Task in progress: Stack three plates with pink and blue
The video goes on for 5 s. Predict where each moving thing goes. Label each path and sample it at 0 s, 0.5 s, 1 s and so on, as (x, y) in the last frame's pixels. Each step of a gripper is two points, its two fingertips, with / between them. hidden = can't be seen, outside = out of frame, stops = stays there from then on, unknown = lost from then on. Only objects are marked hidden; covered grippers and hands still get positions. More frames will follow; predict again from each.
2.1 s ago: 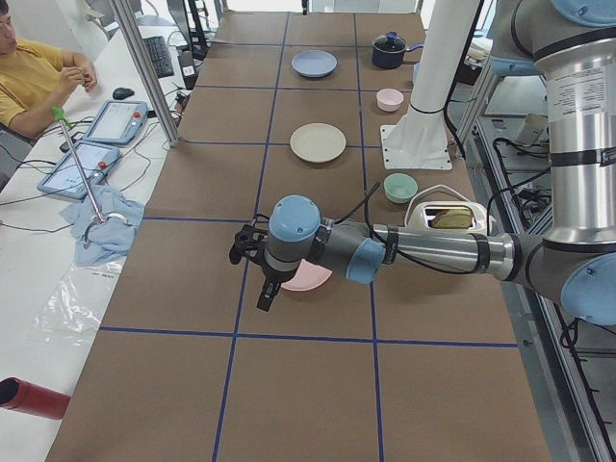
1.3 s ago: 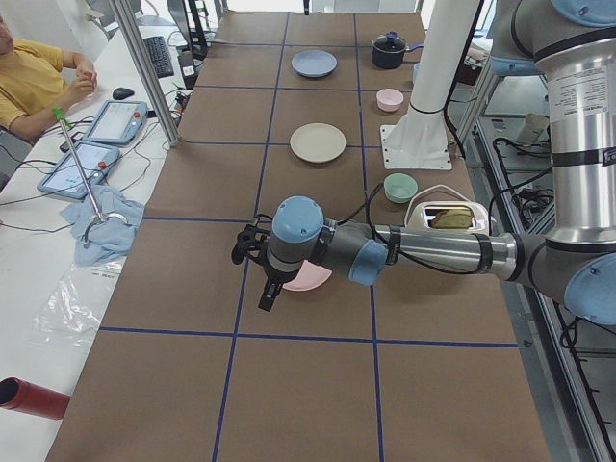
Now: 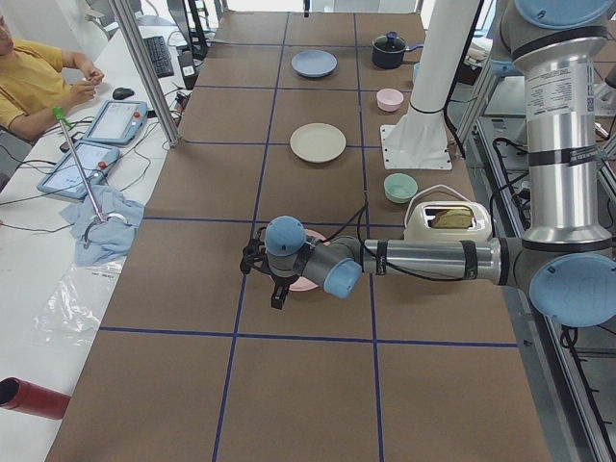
pink plate: (304, 260) (304, 260) (304, 260) (304, 260) (303, 259) (303, 258) (301, 255) (295, 213) (297, 163) (307, 131) (312, 136)
left gripper: (276, 308)/(279, 296) (279, 307)/(282, 295) (282, 306)/(284, 294) (282, 304)/(284, 293) (279, 301)/(281, 292) (277, 299)/(279, 291) (276, 298)/(277, 290) (272, 247)/(274, 241) (278, 190)/(280, 184) (292, 153)/(294, 149) (301, 157)/(302, 152)

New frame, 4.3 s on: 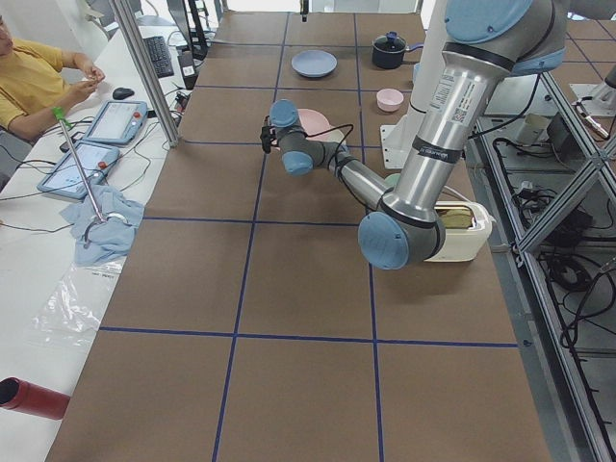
pink plate: (305, 129) (310, 134) (315, 139) stops
blue plate: (314, 64) (314, 64) (314, 64) (314, 64) (314, 64) (314, 64) (314, 64) (303, 68) (294, 76) (304, 97) (313, 119)
left gripper: (289, 152)/(291, 147) (298, 156)/(299, 151) (307, 160)/(308, 155) (308, 162)/(309, 156) (303, 162)/(305, 154) (302, 162)/(304, 154) (301, 162)/(303, 154) (297, 163)/(299, 155) (292, 164)/(294, 157) (290, 169)/(292, 161) (287, 174)/(289, 166)
right gripper: (304, 21)/(304, 18) (304, 22)/(304, 19) (304, 23)/(304, 20) (304, 30)/(304, 26) (304, 41)/(304, 37) (306, 48)/(306, 45) (309, 56)/(309, 52) (302, 59)/(302, 56) (296, 65)/(296, 62) (306, 84)/(306, 80) (315, 102)/(315, 99)

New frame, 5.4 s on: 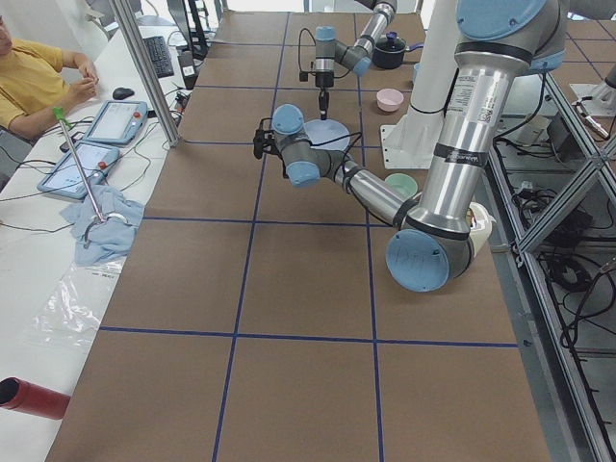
left gripper: (285, 178)/(287, 170) (281, 192)/(283, 184) (276, 206)/(279, 197) (264, 234)/(268, 225) (244, 279)/(248, 269) (224, 323)/(228, 312) (222, 323)/(225, 311) (220, 317)/(223, 305) (215, 314)/(219, 302) (207, 315)/(211, 303) (203, 321)/(207, 309)
right gripper: (323, 119)/(323, 115) (313, 102)/(315, 99) (304, 86)/(306, 82) (298, 65)/(301, 61) (298, 40)/(299, 37) (297, 15)/(297, 12) stops

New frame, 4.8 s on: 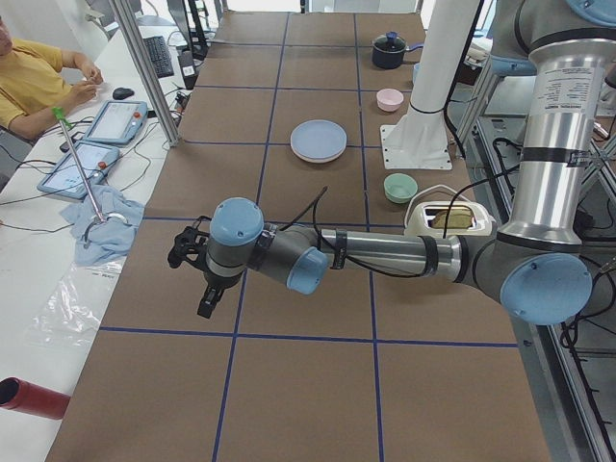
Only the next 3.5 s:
left gripper: (203, 318)/(207, 305) (203, 325)/(206, 313) (204, 331)/(208, 318) (206, 323)/(210, 311) (208, 315)/(212, 303) (212, 314)/(216, 302) (216, 315)/(220, 303) (218, 316)/(222, 303)

